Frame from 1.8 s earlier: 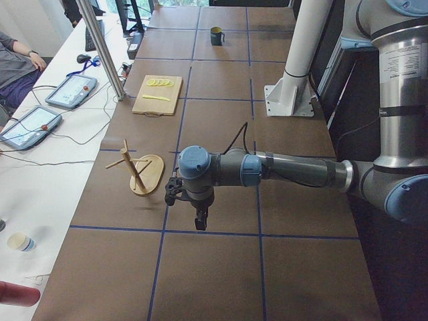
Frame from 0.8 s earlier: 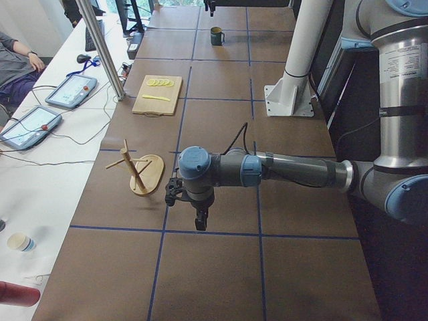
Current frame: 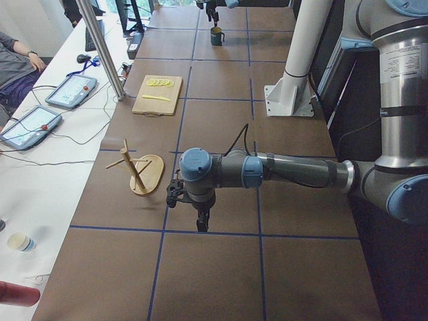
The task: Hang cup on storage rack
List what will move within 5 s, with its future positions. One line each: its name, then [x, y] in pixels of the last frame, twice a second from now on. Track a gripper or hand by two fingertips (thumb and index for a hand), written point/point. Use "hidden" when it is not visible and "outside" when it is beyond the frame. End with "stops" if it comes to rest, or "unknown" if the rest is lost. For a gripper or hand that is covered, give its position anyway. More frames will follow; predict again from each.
dark teal mug: [217, 36] [217, 36] [217, 36] [217, 36] [208, 36] [205, 52] [204, 71] [210, 83] [216, 94] stops
green-handled reacher stick: hidden hidden hidden [58, 28] [75, 30] [79, 32] stops
human hand on the left: outside outside outside [53, 43]/[56, 47] [65, 42]/[67, 46] [55, 52]/[58, 55] [39, 64]/[44, 67] [30, 67]/[32, 72] [23, 69]/[22, 75] [31, 65]/[29, 70] [38, 61]/[36, 66]
human hand on the right: [35, 68]/[40, 72] [35, 68]/[40, 72] [34, 68]/[39, 71] [31, 66]/[37, 70] [25, 62]/[30, 66] [26, 61]/[32, 64] [28, 60]/[36, 63] [30, 50]/[36, 55] [33, 42]/[37, 48] [36, 44]/[37, 49] [39, 46]/[37, 51]
robot's right gripper: [217, 25]/[212, 20] [217, 29]/[212, 25] [218, 33]/[213, 29] [216, 33]/[214, 31] [210, 30]/[210, 30] [200, 39]/[200, 39] [205, 63]/[205, 62] [216, 82]/[216, 82] [218, 86]/[218, 84] [212, 80]/[213, 72] [196, 48]/[196, 41]

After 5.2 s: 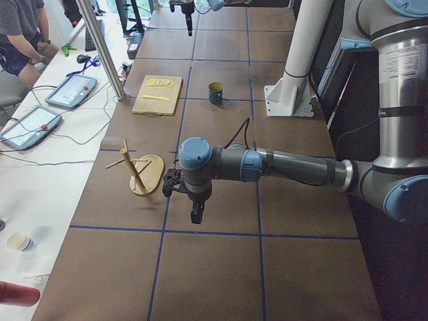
dark teal mug: [216, 93] [216, 93] [216, 93] [216, 93] [216, 93] [216, 93] [216, 93] [216, 93] [216, 93] [216, 93] [205, 87]
human hand on the left: [41, 59]/[39, 64] [41, 58]/[38, 63] [41, 58]/[37, 64] [38, 61]/[35, 66] [36, 63]/[33, 69] [32, 63]/[30, 69] [24, 56]/[22, 62] outside outside outside outside
human hand on the right: [40, 47]/[37, 51] [42, 41]/[40, 45] [44, 37]/[43, 40] [48, 38]/[48, 41] [52, 38]/[53, 42] [55, 37]/[58, 41] [55, 28]/[59, 32] [54, 29]/[58, 34] [51, 40]/[54, 46] [49, 51]/[51, 57] [51, 47]/[53, 53]
robot's left gripper: [199, 220]/[204, 197] [186, 213]/[194, 191] [180, 206]/[189, 185] [172, 174]/[187, 158] [181, 136]/[198, 128] [191, 116]/[207, 111] [207, 105]/[221, 102] [212, 102]/[226, 99] [215, 101]/[227, 98] [219, 98]/[223, 97] [218, 91]/[221, 90]
robot's right gripper: [192, 36]/[191, 29] [197, 11]/[194, 5] [213, 0]/outside outside stops

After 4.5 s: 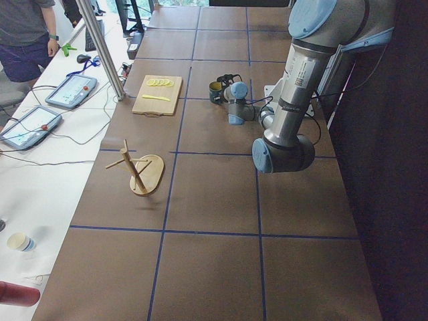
dark teal mug: [216, 93] [205, 87] [194, 82] [184, 76] [161, 75] [151, 81] [145, 88] [138, 95] [133, 108] [129, 120] [126, 125]
human hand on the left: outside outside outside outside [29, 65]/[29, 72] [25, 64]/[24, 70] [19, 63]/[19, 68] [13, 61]/[13, 66] [10, 51]/[8, 55] [12, 40]/[9, 44] [25, 37]/[22, 43]
human hand on the right: [49, 51]/[51, 57] [51, 47]/[53, 53] [53, 43]/[55, 49] [55, 40]/[57, 45] outside outside outside [46, 21]/[49, 26] [41, 15]/[44, 20] [37, 10]/[40, 15] [42, 14]/[44, 18]
robot's left gripper: [219, 98]/[223, 97] [218, 91]/[221, 90] [208, 85]/[210, 81] [195, 77]/[195, 73] [175, 73]/[173, 69] [157, 75]/[154, 72] [148, 79]/[144, 77] [144, 89]/[140, 88] [145, 104]/[141, 103] [136, 115]/[133, 114] [133, 119]/[130, 118]

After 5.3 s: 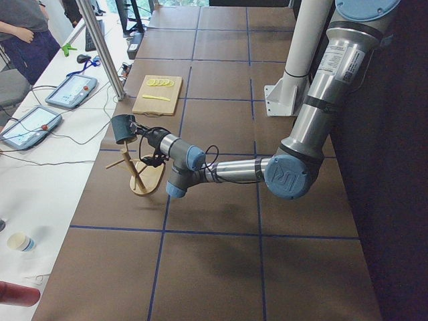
dark teal mug: [124, 128] [127, 135] [130, 142] [130, 146] stops
human hand on the left: [33, 35]/[31, 41] outside outside outside outside outside outside outside [20, 35]/[16, 41] [13, 47]/[10, 52] [10, 55]/[8, 58]
human hand on the right: [45, 16]/[47, 21] outside outside outside outside outside outside outside [36, 9]/[39, 12] outside outside
robot's left gripper: [133, 126]/[130, 126] [134, 134]/[131, 134] [138, 141]/[134, 140] [141, 142]/[137, 141] [147, 141]/[136, 139] [164, 140]/[149, 137] [173, 144]/[164, 129] [169, 165]/[171, 144] [151, 190]/[162, 171] [124, 228]/[142, 215] [125, 261]/[146, 248]

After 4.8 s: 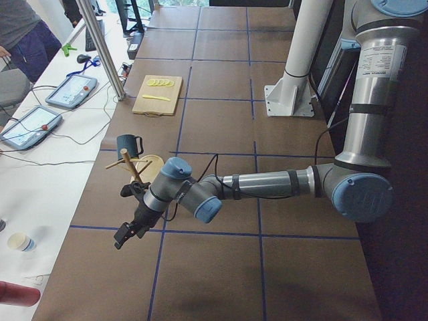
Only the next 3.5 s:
robot's left gripper: [118, 247]/[138, 237] [151, 270]/[164, 247] [172, 250]/[174, 224] [169, 235]/[173, 211] [173, 235]/[178, 212] [173, 230]/[179, 207] stops

